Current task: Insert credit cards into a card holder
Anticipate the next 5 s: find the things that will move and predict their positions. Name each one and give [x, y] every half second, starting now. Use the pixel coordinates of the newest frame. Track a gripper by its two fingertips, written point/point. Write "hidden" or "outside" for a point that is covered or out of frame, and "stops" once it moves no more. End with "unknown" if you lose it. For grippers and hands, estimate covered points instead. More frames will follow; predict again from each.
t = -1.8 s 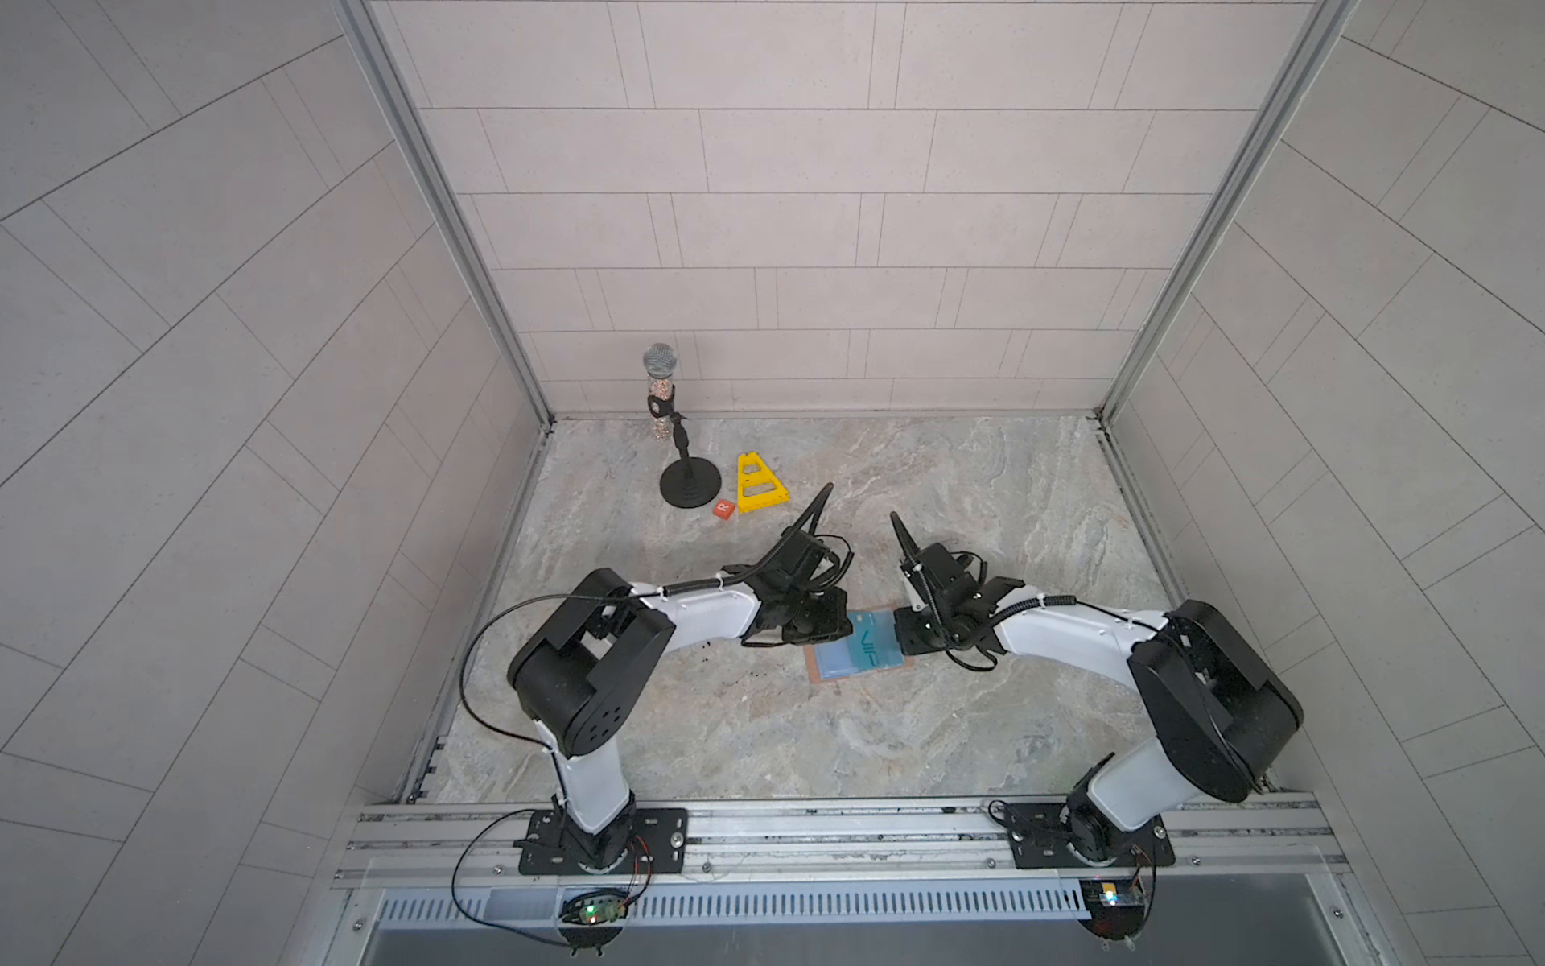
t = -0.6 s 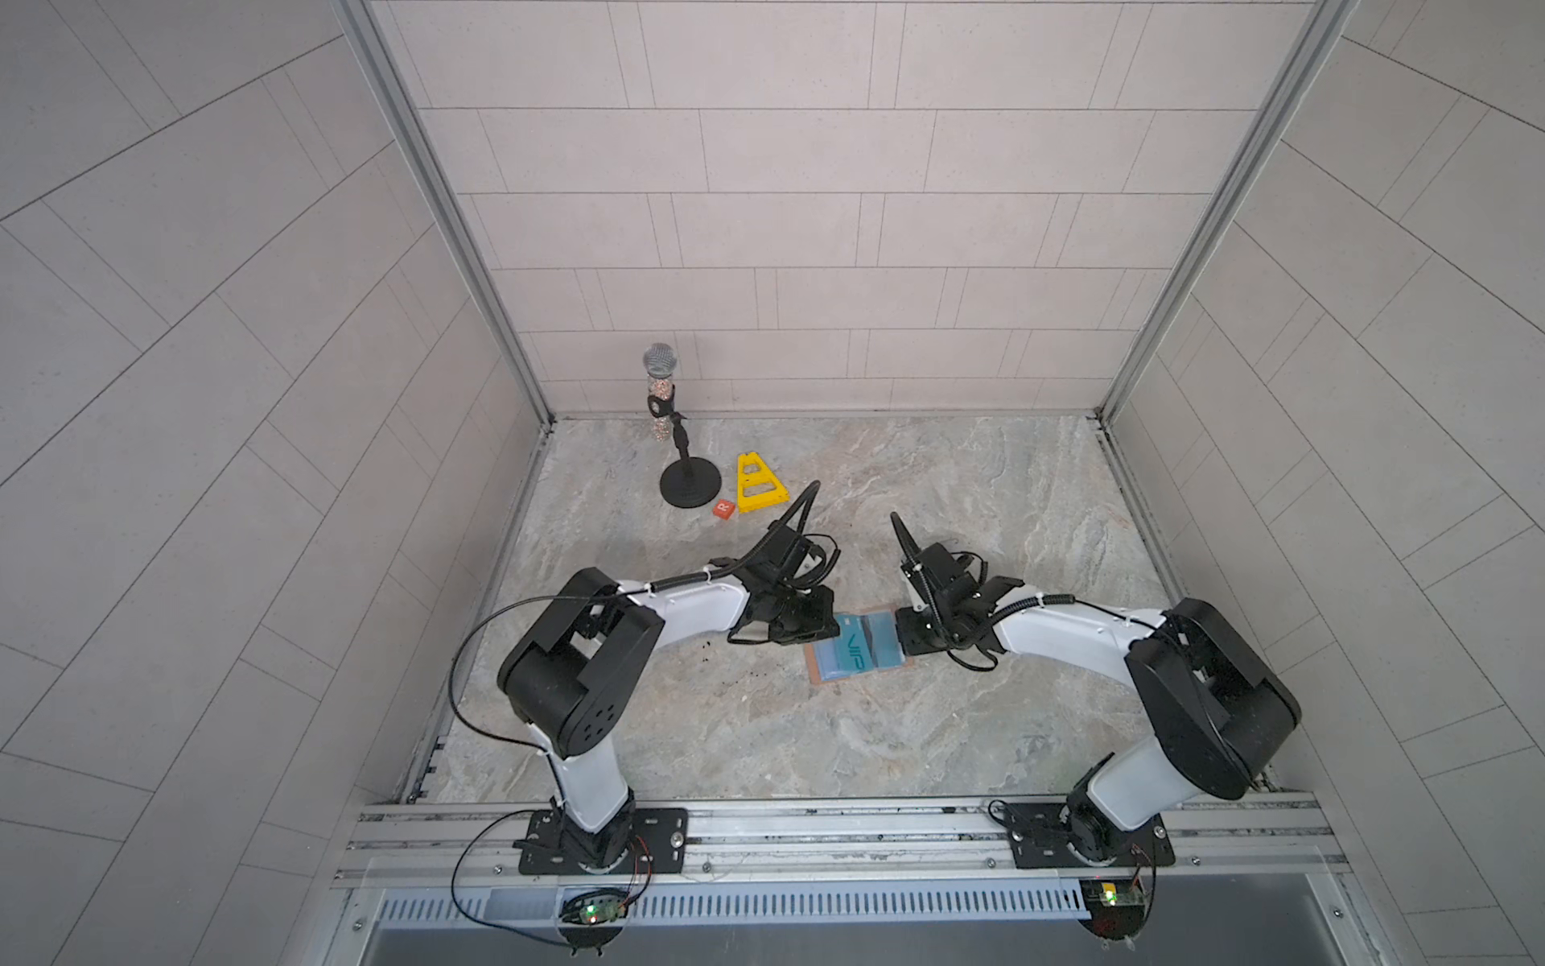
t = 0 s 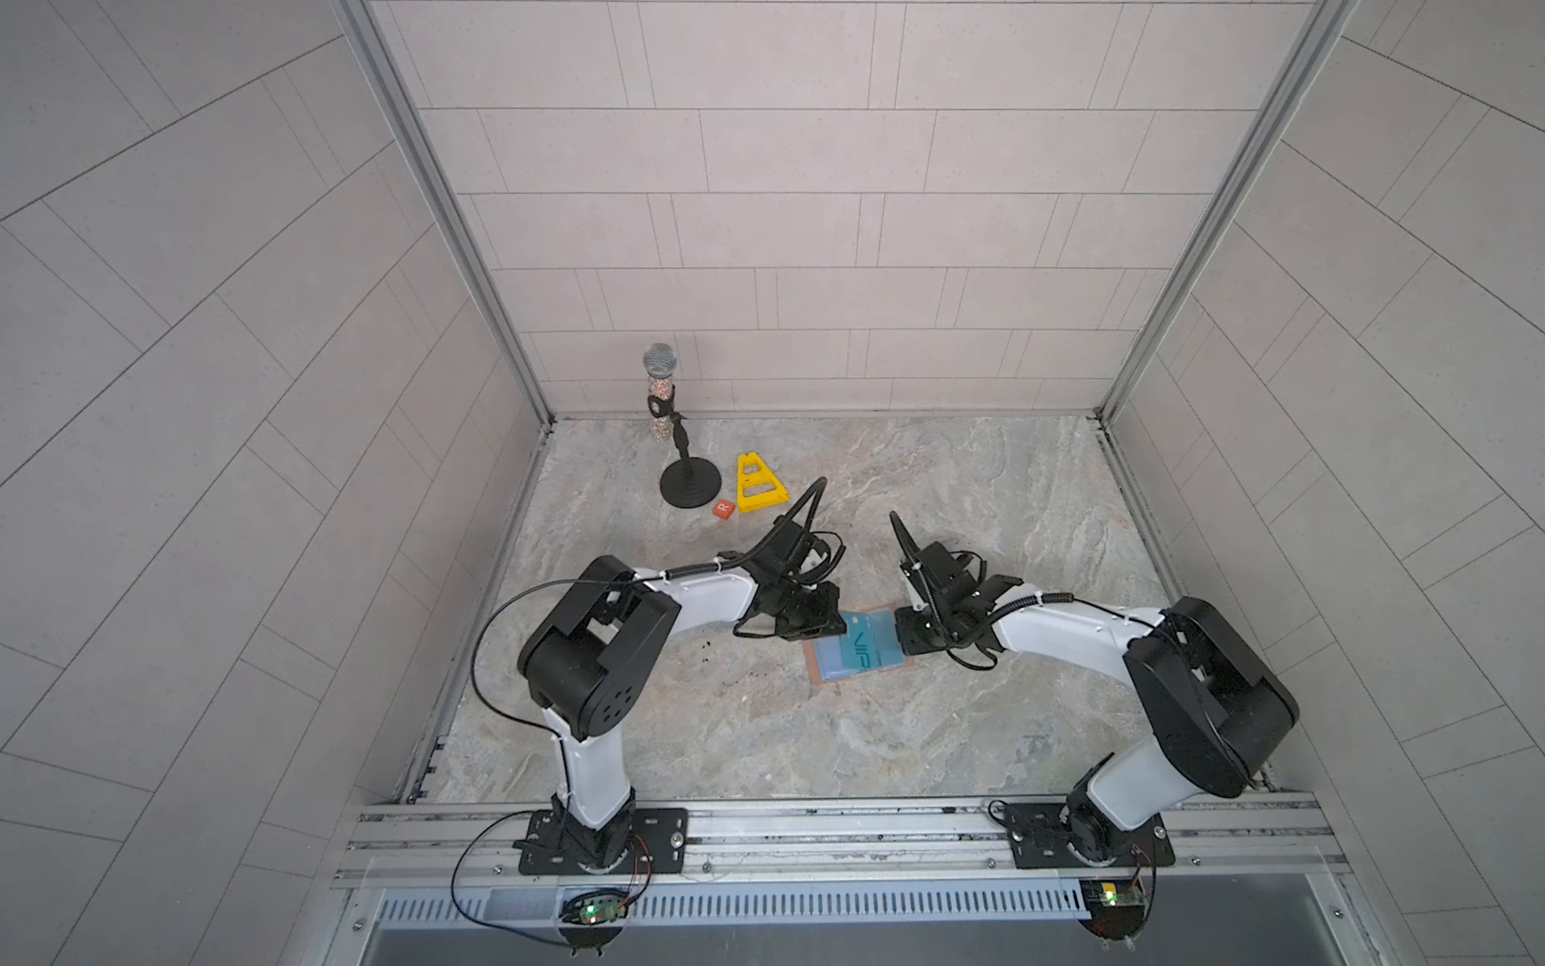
left gripper: [847, 630]/[847, 625] [850, 630]/[850, 625] [857, 633]/[857, 628] [867, 631]/[865, 626] [868, 634]/[866, 629] [860, 644]/[860, 636] [863, 652]/[862, 645] [869, 650]/[866, 643] [844, 651]/[842, 643] [817, 653]/[816, 644] [804, 654]/[804, 645]

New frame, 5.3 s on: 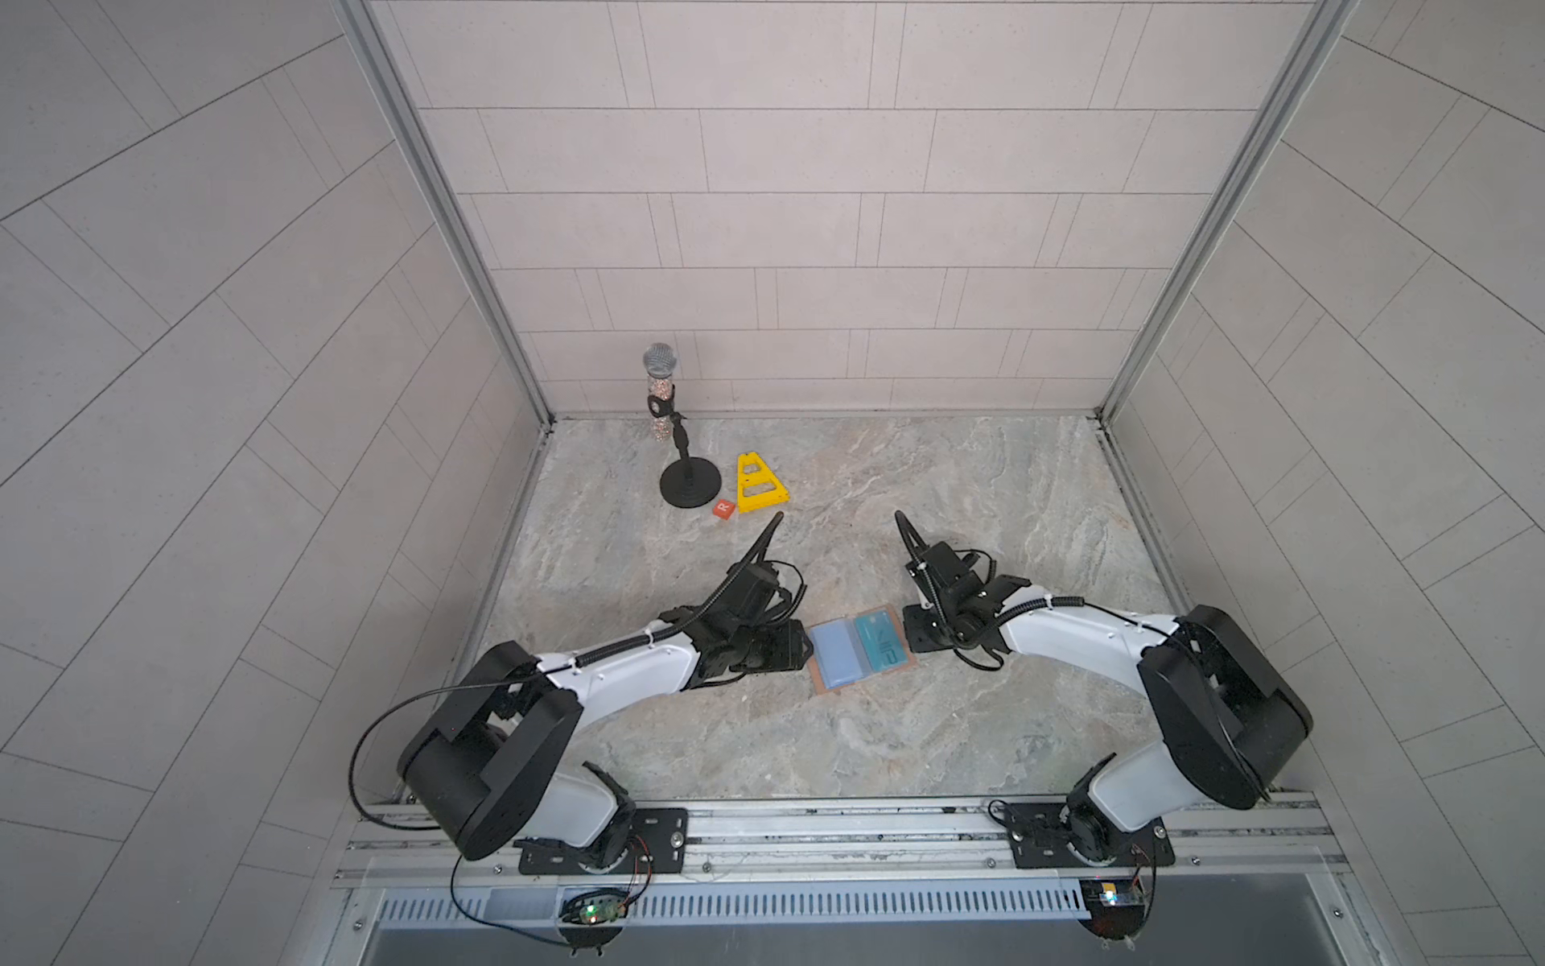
left gripper: [814, 652]/[814, 645] [811, 652]/[811, 645] [811, 659]/[811, 652] [838, 647]/[838, 640] [828, 652]/[828, 645] [826, 649]/[826, 642] [806, 645]/[806, 638] [828, 640]/[828, 633] [874, 645]/[874, 638] [889, 647]/[889, 639] [893, 650]/[893, 643]

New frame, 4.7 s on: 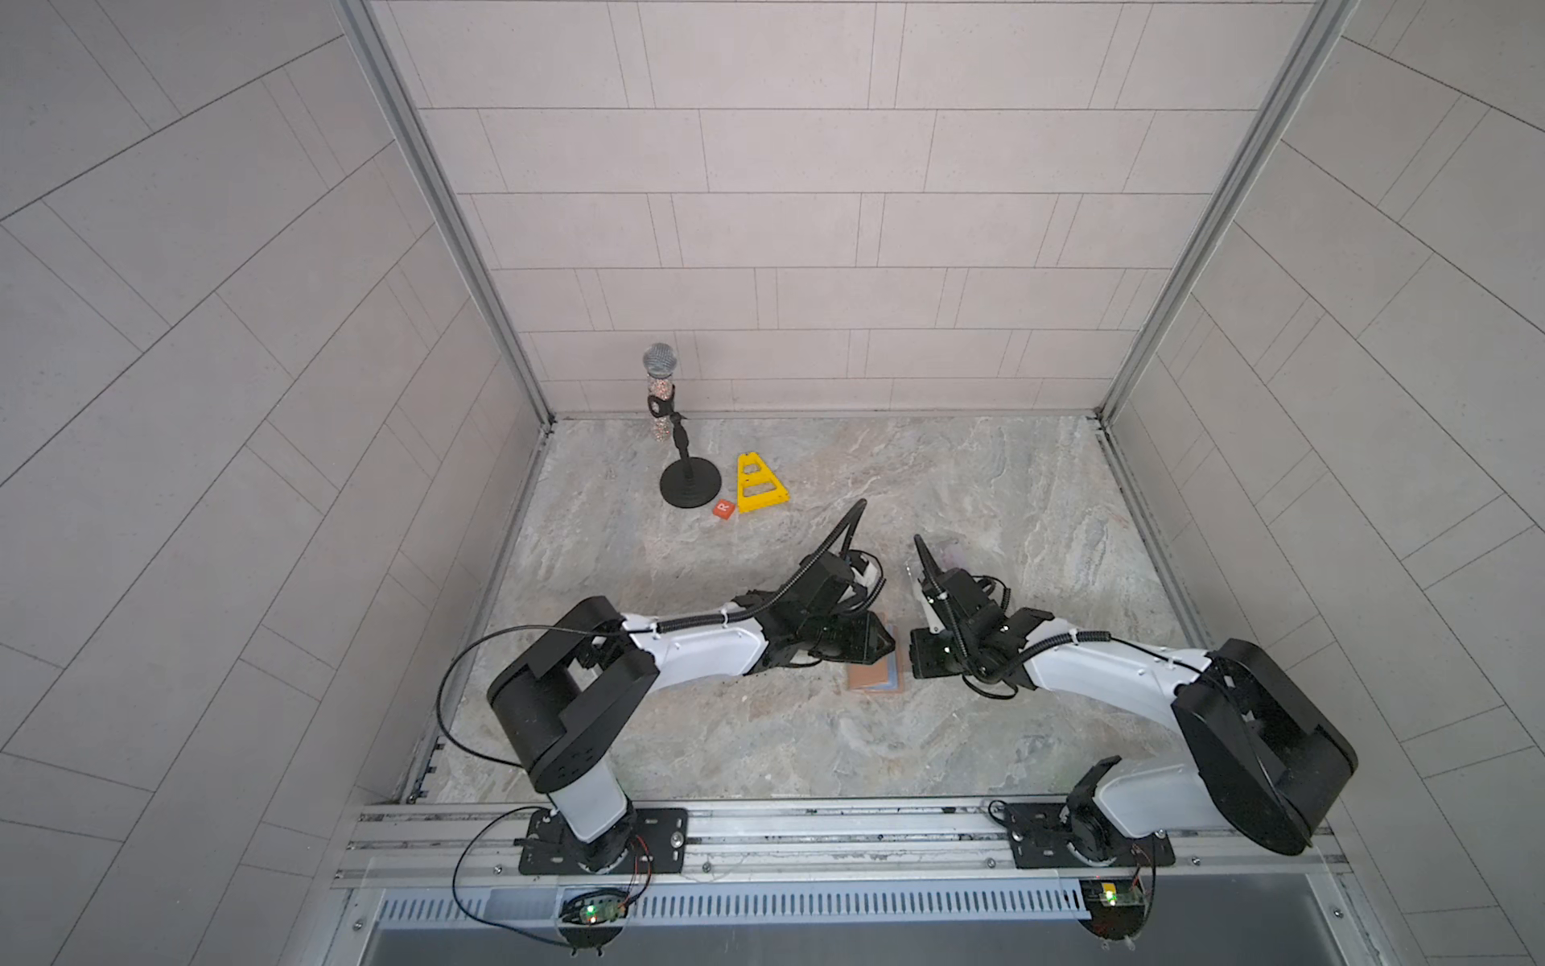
left gripper: [896, 647]/[896, 640] [891, 652]/[891, 644] [887, 656]/[887, 649] [886, 657]/[886, 650] [886, 656]/[886, 649] [867, 647]/[867, 640] stops
right gripper: [912, 659]/[910, 650] [914, 658]/[912, 649] [915, 657]/[915, 647] [902, 656]/[902, 647] [888, 652]/[888, 645] [884, 650]/[884, 642] [876, 650]/[876, 642] [867, 651]/[867, 644] [861, 651]/[861, 644] [864, 648]/[864, 641] [874, 645]/[874, 638]

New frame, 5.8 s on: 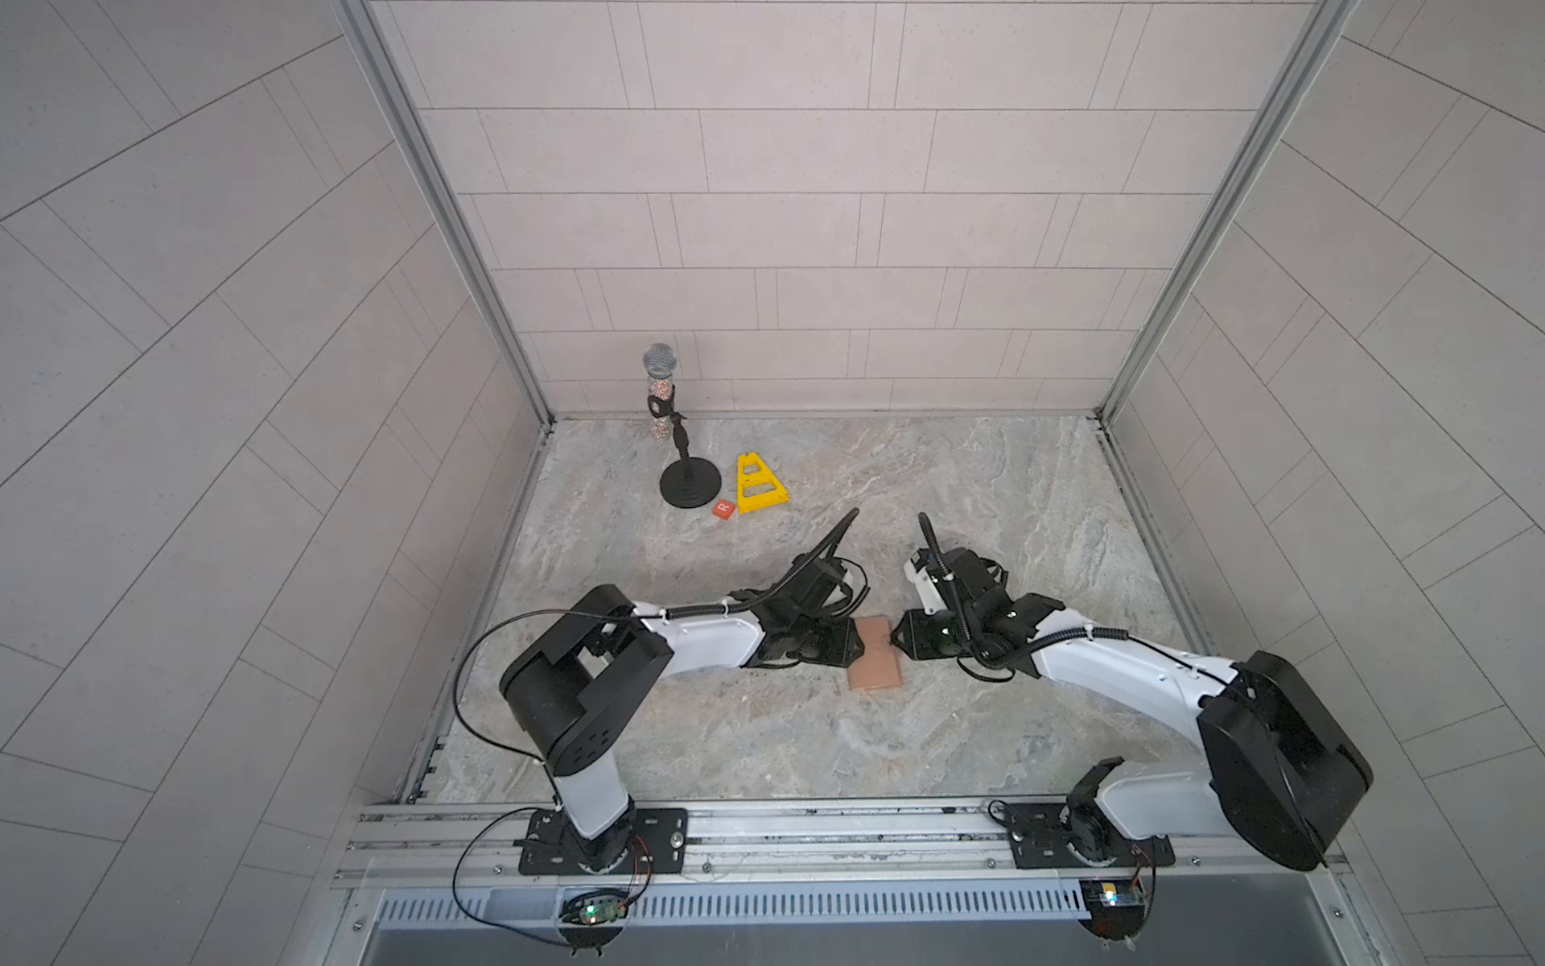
right gripper: [891, 640]/[891, 633] [888, 643]/[888, 635] [886, 645]/[886, 638] [886, 646]/[886, 639] [884, 646]/[884, 639] [881, 644]/[881, 637] [882, 641]/[882, 634] [891, 638]/[891, 630] [925, 652]/[925, 645] stops

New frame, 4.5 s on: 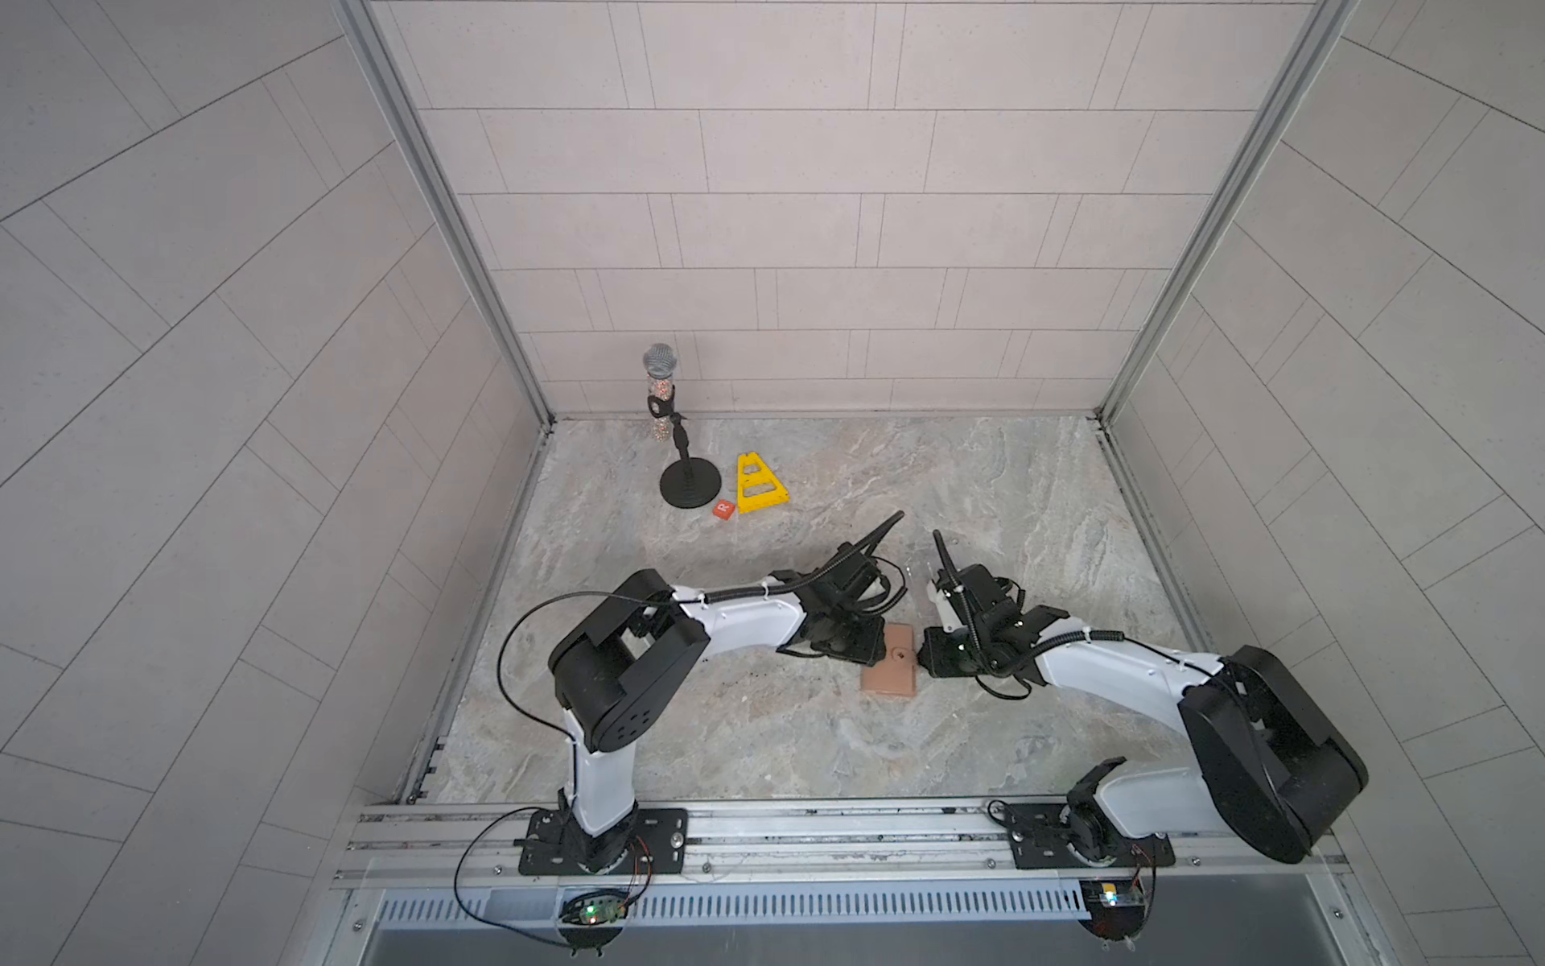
right gripper: [917, 659]/[917, 652] [916, 659]/[916, 652] [909, 658]/[909, 651] [899, 656]/[899, 650] [896, 654]/[896, 650] [896, 654]/[896, 650] [888, 648]/[888, 642] stops

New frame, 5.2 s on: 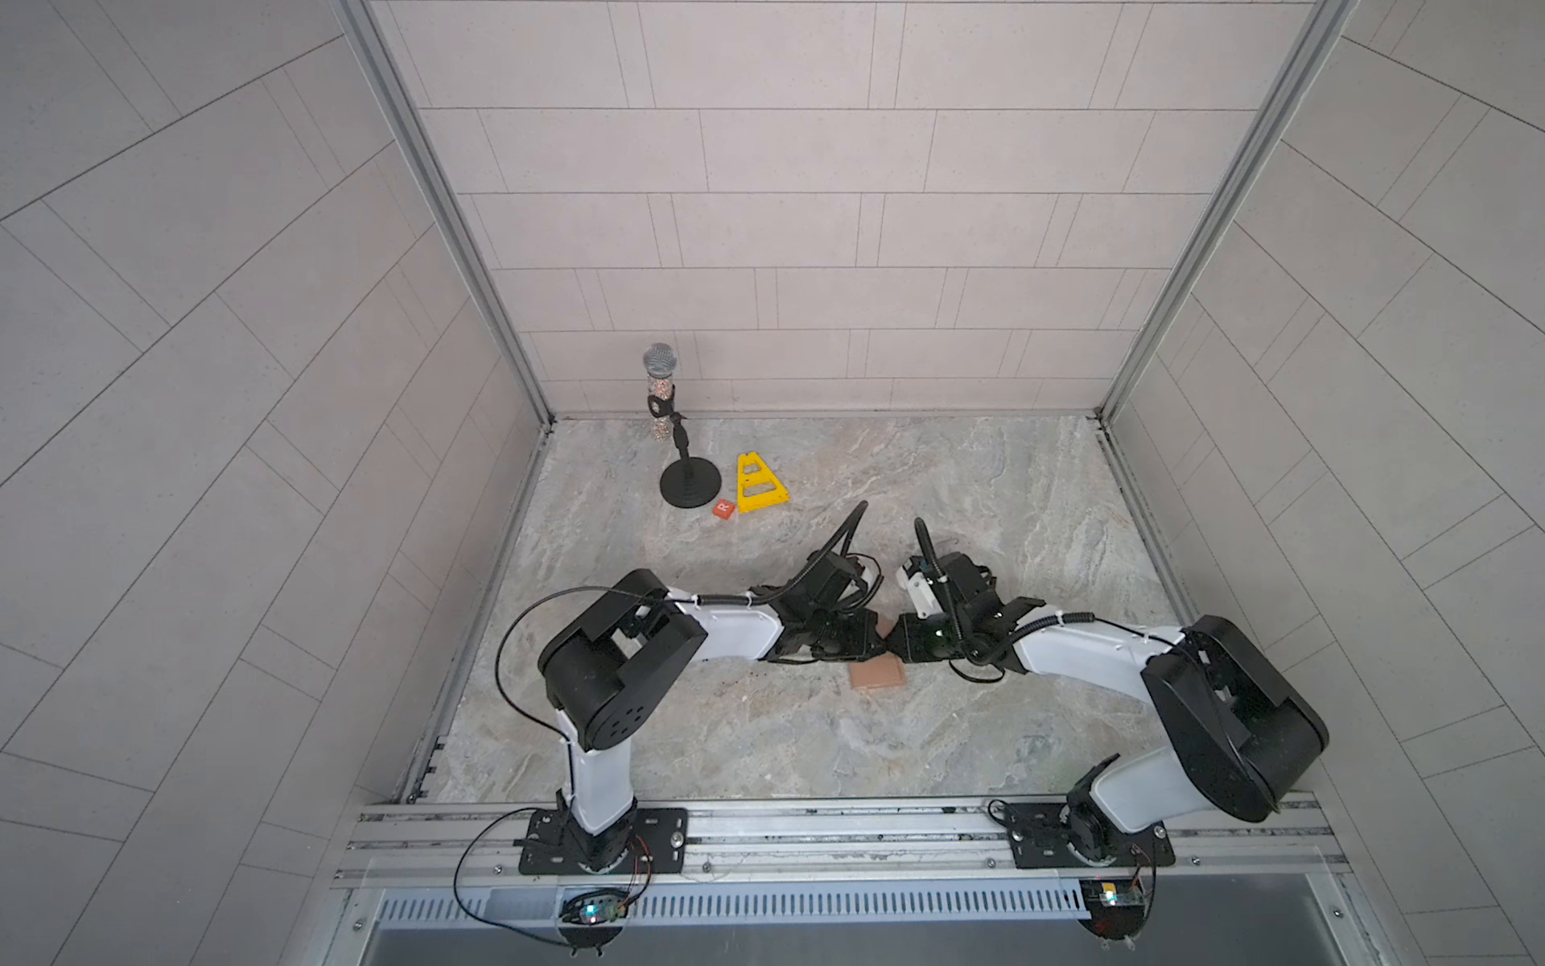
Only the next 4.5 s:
left gripper: [886, 650]/[886, 642] [891, 647]/[888, 642] [883, 642]/[880, 638] [847, 630]/[839, 626] [764, 596]/[729, 599] [671, 543]/[600, 561] [668, 542]/[576, 563] stops
right gripper: [884, 645]/[884, 638] [888, 647]/[888, 640] [894, 650]/[894, 643] [924, 642]/[923, 626] [982, 617]/[996, 589] [1038, 556]/[1097, 546] [1037, 557]/[1105, 552] [1029, 559]/[1106, 560] [1012, 557]/[1095, 566] [1004, 546]/[1089, 558]

